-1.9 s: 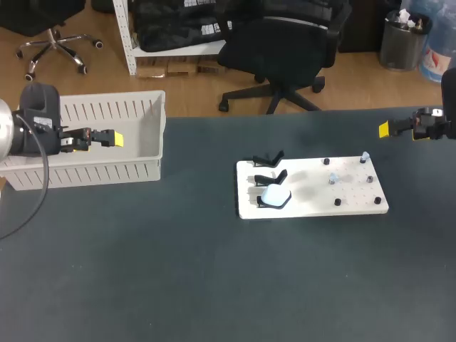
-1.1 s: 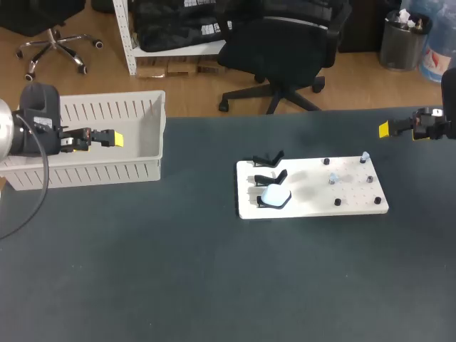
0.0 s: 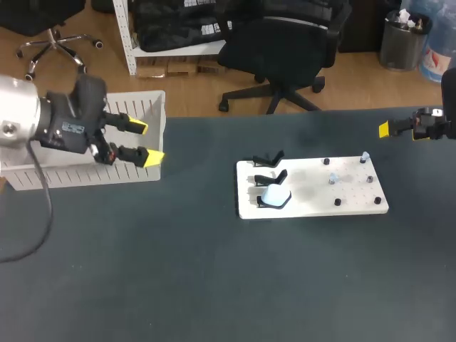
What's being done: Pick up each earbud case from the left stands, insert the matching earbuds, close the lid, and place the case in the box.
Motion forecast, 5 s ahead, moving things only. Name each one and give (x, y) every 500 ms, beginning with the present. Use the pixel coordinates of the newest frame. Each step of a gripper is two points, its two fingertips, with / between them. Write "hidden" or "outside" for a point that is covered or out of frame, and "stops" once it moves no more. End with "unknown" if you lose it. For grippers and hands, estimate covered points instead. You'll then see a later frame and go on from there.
robot's left gripper: (145, 129)/(160, 156) (182, 146)/(181, 180) (212, 164)/(210, 197) (238, 170)/(238, 203) (255, 181)/(255, 209) (260, 189)/(260, 205) (265, 190)/(266, 205) (269, 189)/(269, 204) (271, 190)/(271, 204) (272, 191)/(273, 203) (274, 193)/(274, 205)

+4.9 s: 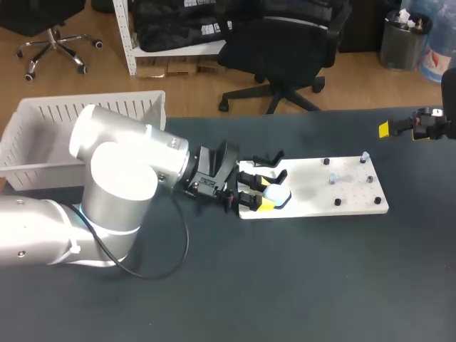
light blue earbud case: (276, 195) (276, 195) (276, 194) (273, 169) (273, 164) (273, 160) (277, 156) (285, 154) (286, 158) (287, 162) (289, 165)
robot's left gripper: (274, 192)/(274, 204) (274, 193)/(274, 203) (274, 193)/(274, 201) (272, 167)/(272, 176) (272, 157)/(273, 166) (272, 157)/(272, 166) (276, 157)/(277, 167) (286, 154)/(287, 164) (289, 162)/(290, 171) stops
robot's right gripper: (383, 134)/(414, 136) (383, 134)/(414, 136) (383, 134)/(414, 136) (383, 134)/(414, 136) (383, 134)/(414, 136) (383, 134)/(414, 136) (383, 134)/(414, 136) (374, 140)/(405, 141) (354, 158)/(383, 155) (331, 174)/(358, 166) (308, 174)/(335, 166)

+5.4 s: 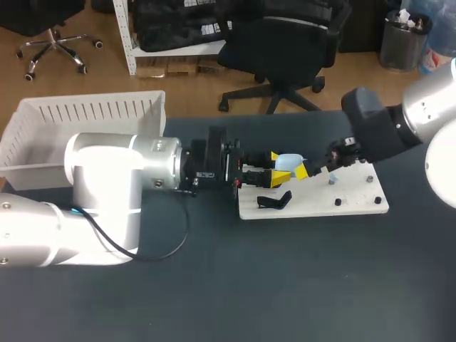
robot's right gripper: (300, 176)/(327, 168) (296, 175)/(323, 168) (295, 172)/(323, 166) (300, 152)/(328, 145) (342, 134)/(374, 123) (357, 152)/(389, 135) (361, 157)/(382, 147) (360, 159)/(375, 152) (361, 160)/(375, 154) (362, 161)/(373, 156) (364, 161)/(371, 157)

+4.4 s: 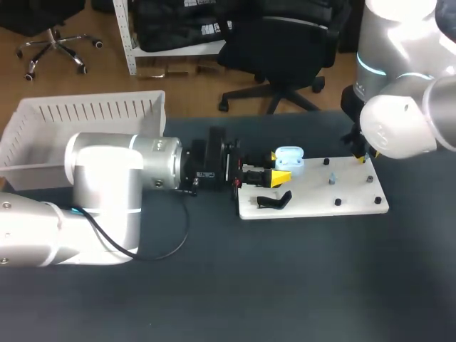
light blue earbud: (365, 157) (366, 154) (367, 152) (364, 149) (345, 147) (325, 145) (316, 146) (309, 147) (307, 143) (306, 137) (302, 137)
robot's right gripper: (362, 161)/(373, 155) (363, 161)/(372, 157) (365, 159)/(371, 156) (367, 151)/(373, 149) (363, 147)/(371, 145) (321, 148)/(330, 145) (318, 150)/(327, 148) (306, 151)/(316, 152) (309, 151)/(318, 152) (303, 139)/(310, 142) (304, 141)/(312, 146)

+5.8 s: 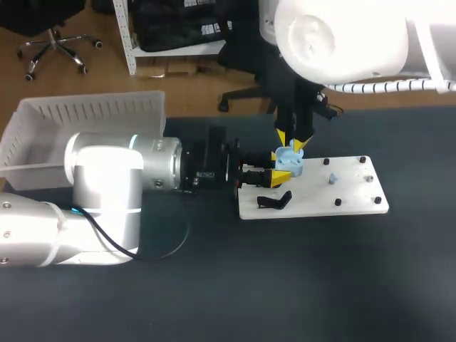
light blue earbud: (293, 145) (292, 148) (291, 151) (291, 153) (291, 153) (291, 152) (290, 151) (289, 153) (290, 154) (291, 156) (292, 158)
robot's right gripper: (292, 147)/(299, 151) (290, 154)/(297, 158) (290, 156)/(297, 160) (290, 156)/(297, 159) (292, 155)/(299, 159) (291, 155)/(298, 159) (290, 151)/(296, 155) (290, 156)/(297, 160) stops

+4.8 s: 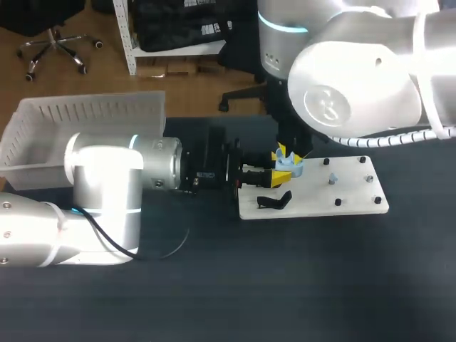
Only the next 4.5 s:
robot's right gripper: (292, 158)/(299, 163) (293, 159)/(300, 164) (286, 156)/(302, 167) (285, 147)/(310, 165) (305, 127)/(339, 143) (347, 139)/(384, 149) (349, 166)/(384, 173) (341, 176)/(366, 181) (328, 175)/(347, 179) (328, 175)/(345, 180)

